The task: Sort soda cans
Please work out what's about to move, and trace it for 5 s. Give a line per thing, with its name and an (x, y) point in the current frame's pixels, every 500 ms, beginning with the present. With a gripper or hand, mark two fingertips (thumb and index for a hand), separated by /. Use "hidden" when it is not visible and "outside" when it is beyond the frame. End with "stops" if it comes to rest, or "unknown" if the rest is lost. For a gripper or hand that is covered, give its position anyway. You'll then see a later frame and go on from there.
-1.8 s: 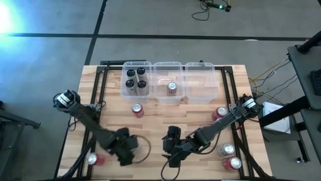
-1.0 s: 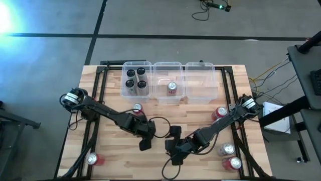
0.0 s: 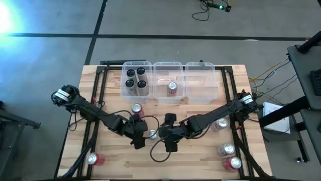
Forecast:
left gripper: (155, 130)/(153, 139) (156, 128)/(152, 141) (152, 125)/(147, 143) (139, 122)/(135, 139) (142, 128)/(136, 143) (151, 142)/(147, 150) (154, 146)/(150, 152) stops
right gripper: (158, 125)/(159, 141) (156, 126)/(157, 139) (155, 125)/(156, 135) (155, 126)/(156, 135) (155, 127)/(156, 137) (156, 101)/(157, 110) (164, 67)/(162, 76) (169, 65)/(166, 74) (170, 67)/(167, 76) stops

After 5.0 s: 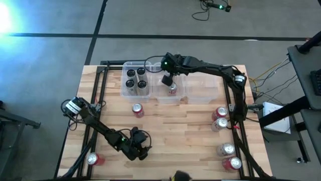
left gripper: (152, 146)/(147, 152) (152, 146)/(147, 152) (152, 146)/(147, 152) (152, 146)/(147, 152) (152, 146)/(147, 152) (152, 146)/(147, 152) (152, 146)/(147, 152) (152, 146)/(147, 152) (154, 145)/(149, 151) (160, 140)/(155, 147) (162, 137)/(156, 145)
right gripper: (170, 68)/(168, 77) (167, 70)/(166, 80) (168, 66)/(170, 78) (171, 63)/(175, 75) (175, 61)/(180, 72) (175, 61)/(181, 72) (178, 61)/(183, 73) (186, 69)/(189, 82) (201, 90)/(202, 105) (213, 111)/(215, 127) (215, 117)/(219, 130)
human hand: outside outside outside (196, 180)/(207, 172) (199, 180)/(212, 170) (201, 180)/(214, 172) (205, 180)/(216, 174) outside outside outside outside

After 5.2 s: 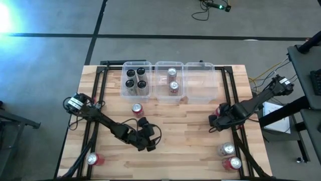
left gripper: (160, 136)/(155, 145) (162, 132)/(158, 141) (161, 132)/(157, 140) (158, 134)/(154, 141) (154, 137)/(151, 142) stops
right gripper: (215, 118)/(220, 130) (214, 119)/(219, 130) (211, 121)/(215, 131) (193, 106)/(195, 116) (172, 88)/(171, 97) (164, 80)/(163, 90) (164, 80)/(164, 89) (164, 82)/(164, 92) stops

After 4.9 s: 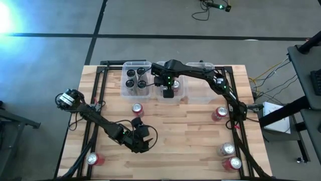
silver soda can: (226, 150) (226, 150) (226, 150) (226, 150) (226, 150) hidden hidden hidden (197, 136) (180, 112) (167, 90)
left gripper: (153, 138)/(149, 143) (153, 138)/(149, 143) (153, 140)/(150, 144) (155, 130)/(154, 141) (161, 129)/(160, 141) (164, 126)/(164, 140) (164, 126)/(164, 139) (164, 125)/(163, 139) (161, 125)/(161, 137) (161, 120)/(160, 132) (157, 113)/(156, 126)
right gripper: (165, 82)/(165, 95) (164, 82)/(165, 95) (162, 77)/(165, 90) (179, 113)/(183, 128) (205, 138)/(212, 152) (221, 141)/(229, 155) (220, 143)/(228, 155) (217, 143)/(223, 153) (201, 135)/(206, 145) (179, 107)/(182, 117) (167, 85)/(168, 95)

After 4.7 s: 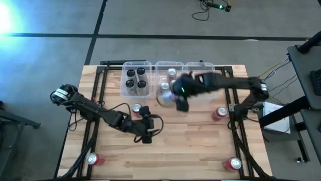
silver soda can: (169, 96) (166, 86) (163, 77) (163, 76) (164, 77) (164, 77) (164, 77) hidden (165, 77) stops
red soda can: (138, 111) hidden hidden hidden hidden hidden hidden (138, 111) (138, 111) (138, 111) (145, 116)
left gripper: (161, 117)/(160, 129) (155, 111)/(154, 124) (149, 105)/(147, 119) (149, 105)/(149, 117) (149, 105)/(151, 116) (149, 105)/(151, 116) (149, 104)/(150, 116) (134, 104)/(135, 116) (128, 107)/(130, 119) (137, 106)/(137, 118) (146, 112)/(145, 123)
right gripper: (169, 91)/(171, 101) (165, 82)/(167, 91) (162, 73)/(163, 82) (162, 72)/(164, 82) (163, 73)/(164, 82) (162, 72)/(164, 83) (161, 68)/(163, 81) (159, 72)/(160, 86) (158, 92)/(159, 106) (157, 98)/(159, 112) (156, 106)/(157, 120)
human hand: outside outside (167, 178)/(184, 172) (166, 178)/(182, 171) (166, 176)/(179, 169) (165, 176)/(178, 167) (164, 178)/(179, 172) outside outside outside outside

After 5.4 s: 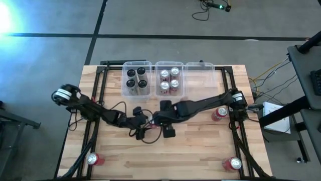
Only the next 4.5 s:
red soda can: (153, 122) (154, 124) hidden hidden (159, 118) hidden hidden (195, 78) stops
left gripper: (153, 118)/(152, 128) (151, 117)/(151, 128) (142, 111)/(144, 123) (141, 102)/(144, 114) (141, 98)/(145, 109) (144, 99)/(147, 111) stops
right gripper: (154, 113)/(156, 128) (152, 117)/(154, 129) (151, 118)/(153, 127) (155, 115)/(157, 124) (169, 100)/(169, 110) (197, 68)/(194, 78) (196, 71)/(194, 80) (196, 73)/(194, 82) stops

